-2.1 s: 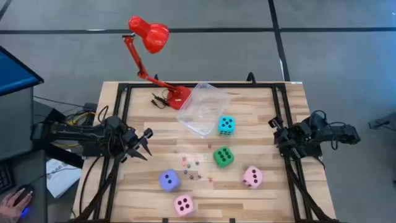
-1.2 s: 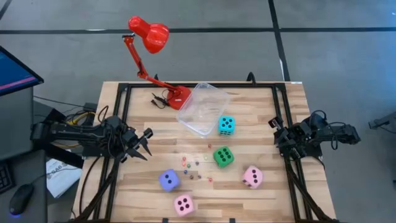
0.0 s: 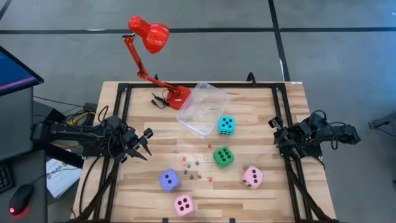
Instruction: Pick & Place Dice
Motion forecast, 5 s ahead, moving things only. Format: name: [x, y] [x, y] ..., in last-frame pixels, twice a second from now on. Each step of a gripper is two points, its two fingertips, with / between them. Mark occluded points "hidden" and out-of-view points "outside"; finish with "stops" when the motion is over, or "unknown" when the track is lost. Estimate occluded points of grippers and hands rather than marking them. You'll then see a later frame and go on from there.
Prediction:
left gripper: [152, 156]/[148, 160] [152, 156]/[148, 160] [152, 156]/[148, 160] [152, 156]/[148, 160] [152, 156]/[148, 160] [152, 156]/[148, 160] [152, 156]/[148, 160] [152, 156]/[148, 160] [152, 156]/[148, 160] [155, 147]/[152, 152] [163, 128]/[162, 133]
right gripper: [280, 154]/[285, 158] [280, 154]/[285, 158] [280, 154]/[285, 158] [280, 154]/[285, 158] [280, 154]/[285, 158] [280, 154]/[285, 158] [280, 154]/[285, 158] [280, 154]/[285, 158] [279, 154]/[284, 157] [271, 142]/[274, 146] [252, 113]/[251, 116]

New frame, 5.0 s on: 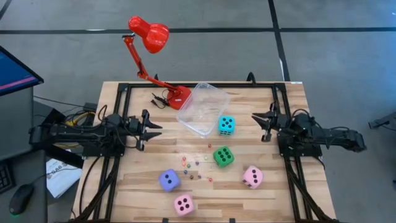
left gripper: [163, 128]/[162, 133] [163, 128]/[162, 133] [162, 128]/[162, 133] [160, 130]/[160, 133] [158, 133]/[158, 134] [158, 125]/[158, 126] stops

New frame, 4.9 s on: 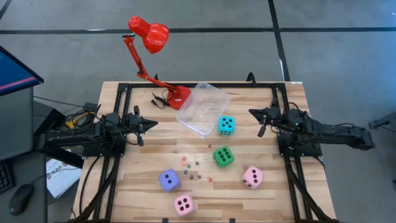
right gripper: [249, 110]/[248, 111] [246, 102]/[246, 103] [241, 104]/[241, 105] [241, 104]/[241, 105] [235, 108]/[235, 110] [230, 113]/[229, 114] [228, 113]/[228, 114] [227, 113]/[227, 114] [228, 111]/[227, 116] [229, 110]/[227, 120] [230, 107]/[225, 122]

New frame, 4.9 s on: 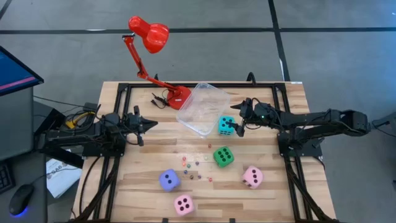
right gripper: [230, 107]/[225, 122] [230, 107]/[225, 122] [230, 107]/[226, 121] [230, 106]/[226, 121] [228, 109]/[226, 124] [227, 111]/[225, 127] [226, 114]/[224, 129] stops

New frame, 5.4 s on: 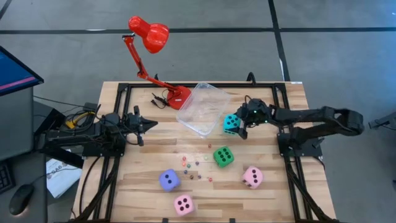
large turquoise die: [232, 124] [241, 115] [238, 103] [217, 95] [204, 96] [204, 98] [203, 99] [201, 107] [203, 109] stops
right gripper: [232, 115]/[226, 129] [242, 107]/[234, 121] [240, 94]/[231, 107] [220, 85]/[210, 99] [204, 89]/[197, 102] stops

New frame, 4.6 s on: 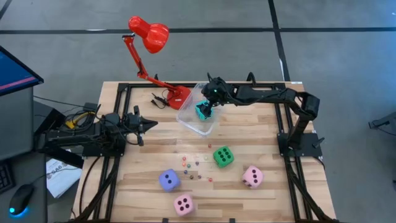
right gripper: [202, 92]/[196, 107] [205, 90]/[198, 104] [219, 92]/[212, 107] [226, 98]/[219, 112] [233, 109]/[223, 119] [239, 128]/[225, 130] [237, 148]/[222, 142] [235, 151]/[220, 144] [235, 155]/[219, 147] [234, 164]/[218, 153] [235, 168]/[220, 155]

